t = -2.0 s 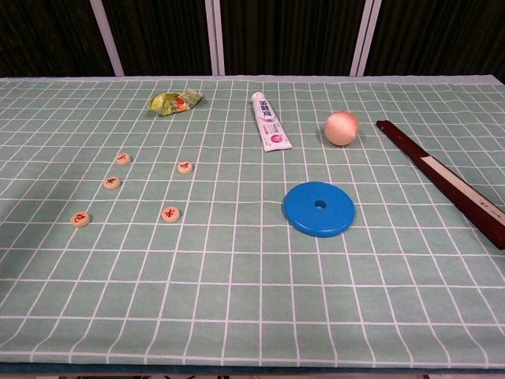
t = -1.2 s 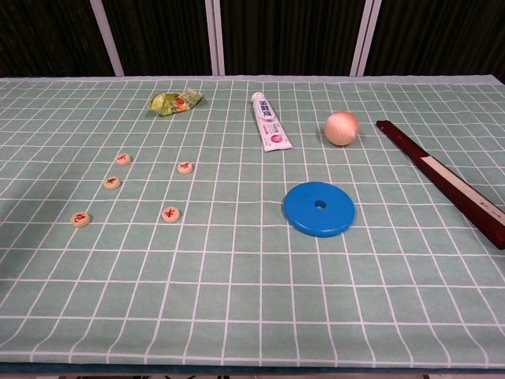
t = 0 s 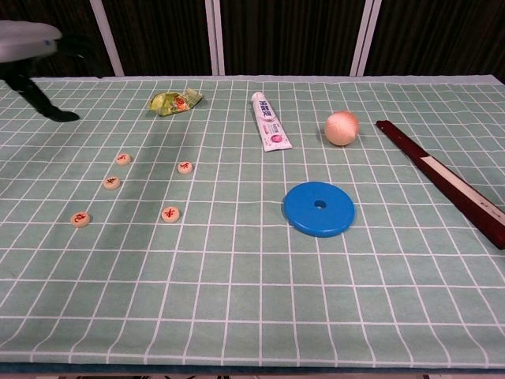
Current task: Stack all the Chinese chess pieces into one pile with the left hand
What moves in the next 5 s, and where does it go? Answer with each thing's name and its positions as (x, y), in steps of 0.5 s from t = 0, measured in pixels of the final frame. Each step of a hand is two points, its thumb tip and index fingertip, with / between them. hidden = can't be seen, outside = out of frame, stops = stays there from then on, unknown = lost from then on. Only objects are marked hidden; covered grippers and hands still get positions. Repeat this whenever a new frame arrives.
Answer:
round wooden chess piece: (185, 167) (185, 167) (185, 167) (185, 167) (184, 169) (181, 167) (122, 136) (88, 160) (94, 169) (104, 175) (109, 178)
left robot hand: (78, 118)/(100, 77) (151, 154)/(166, 127) (176, 170)/(187, 148) (179, 174)/(186, 157) (181, 177)/(187, 162) (179, 175)/(185, 162) (118, 144)/(128, 130) (84, 169)/(95, 154) (90, 178)/(101, 163) (100, 183)/(111, 169) (106, 187)/(116, 173)

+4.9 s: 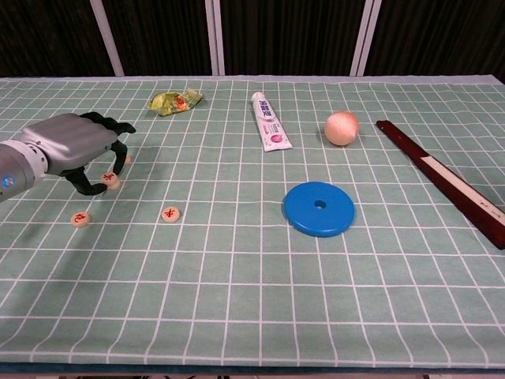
round wooden chess piece: (170, 214) (170, 214) (170, 214) (170, 214) (170, 214) (170, 214) (170, 214) (170, 214) (170, 214) (170, 210) (131, 178)
left robot hand: (106, 187)/(116, 173) (106, 186)/(116, 172) (107, 186)/(117, 172) (105, 186)/(117, 171) (118, 173)/(136, 148) (142, 208)/(163, 182) (154, 222)/(175, 199) (159, 221)/(174, 204) (164, 222)/(177, 207) (163, 217)/(175, 203) (125, 186)/(136, 171)

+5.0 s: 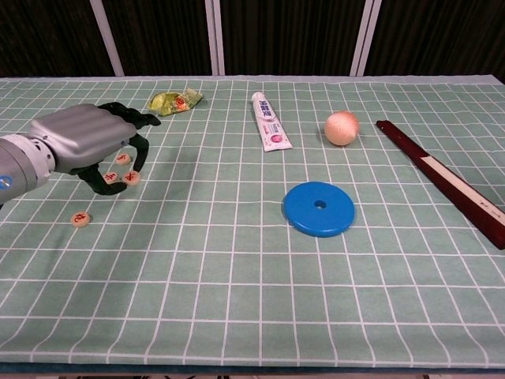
round wooden chess piece: (131, 178) (101, 165) (103, 169) (110, 174) stops
left robot hand: (125, 186)/(136, 171) (96, 173)/(106, 157) (99, 177)/(108, 161) (105, 182)/(114, 167) (102, 181)/(111, 166) (102, 181)/(114, 164) (99, 184)/(113, 166) (94, 170)/(109, 147) (66, 189)/(87, 159) (75, 172)/(93, 144) (90, 150)/(106, 126)

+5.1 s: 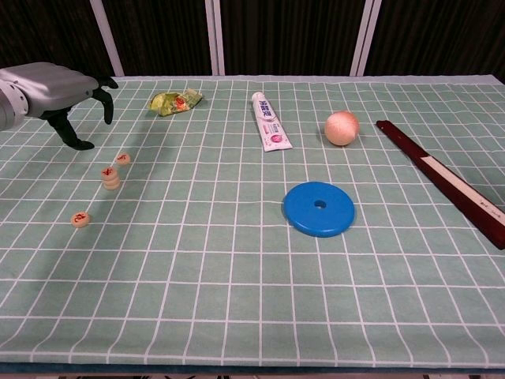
round wooden chess piece: (123, 159) (123, 159) (123, 159) (123, 159) (120, 157) (115, 137) (79, 139) (88, 160) (102, 167) (103, 169) (104, 170)
left robot hand: (93, 146)/(108, 122) (105, 159)/(119, 136) (118, 165)/(129, 148) (122, 167)/(133, 152) (120, 166)/(127, 153) (115, 144)/(123, 131) (77, 148)/(89, 133) (86, 170)/(99, 156) (99, 175)/(111, 162) (101, 178)/(112, 164) (102, 179)/(113, 166)

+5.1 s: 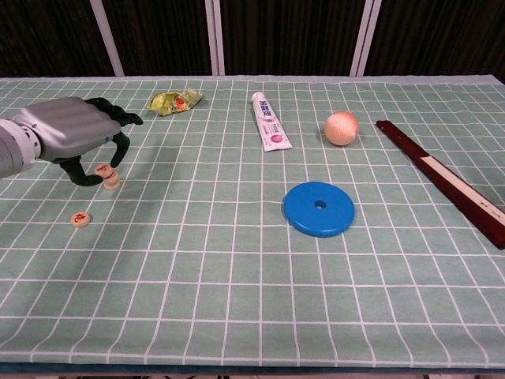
left robot hand: (102, 179)/(113, 166) (104, 178)/(116, 165) (105, 177)/(119, 162) (90, 180)/(109, 160) (53, 196)/(77, 168) (63, 211)/(88, 183) (71, 223)/(104, 186) (64, 229)/(100, 189) (71, 224)/(100, 193) (69, 223)/(96, 196) (68, 226)/(93, 200)

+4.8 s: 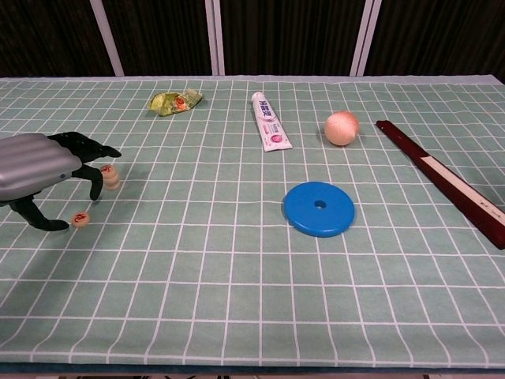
round wooden chess piece: (80, 220) (80, 220) (80, 220) (84, 217) (85, 216) (88, 216) (91, 202) (103, 178) (108, 167) (103, 166) (104, 165)
left robot hand: (67, 226)/(94, 198) (69, 227)/(92, 202) (72, 226)/(92, 203) (76, 225)/(93, 205) (78, 225)/(95, 207) (80, 224)/(95, 208) (84, 210)/(98, 193) (97, 186)/(109, 170) (103, 175)/(115, 159) (98, 174)/(110, 158) (99, 174)/(110, 158)

